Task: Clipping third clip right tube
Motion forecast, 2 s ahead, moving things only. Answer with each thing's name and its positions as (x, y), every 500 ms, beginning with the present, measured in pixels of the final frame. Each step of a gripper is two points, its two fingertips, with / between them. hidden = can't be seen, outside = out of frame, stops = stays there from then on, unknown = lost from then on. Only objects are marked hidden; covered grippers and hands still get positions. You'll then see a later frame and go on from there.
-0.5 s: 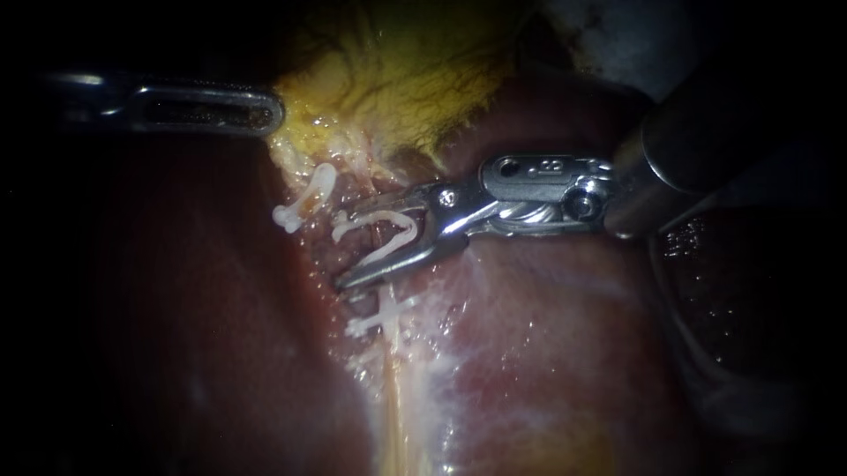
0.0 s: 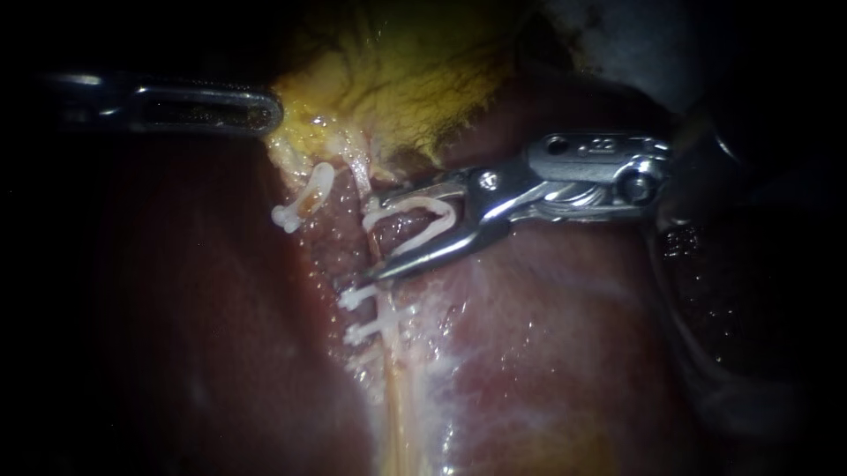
white plastic surgical clip: (409, 226) (434, 218) (390, 221) (371, 219) (355, 212)
right gripper: (367, 204)/(359, 279) (396, 197)/(396, 263) (349, 206)/(355, 255) (324, 204)/(332, 254) (308, 205)/(311, 241)

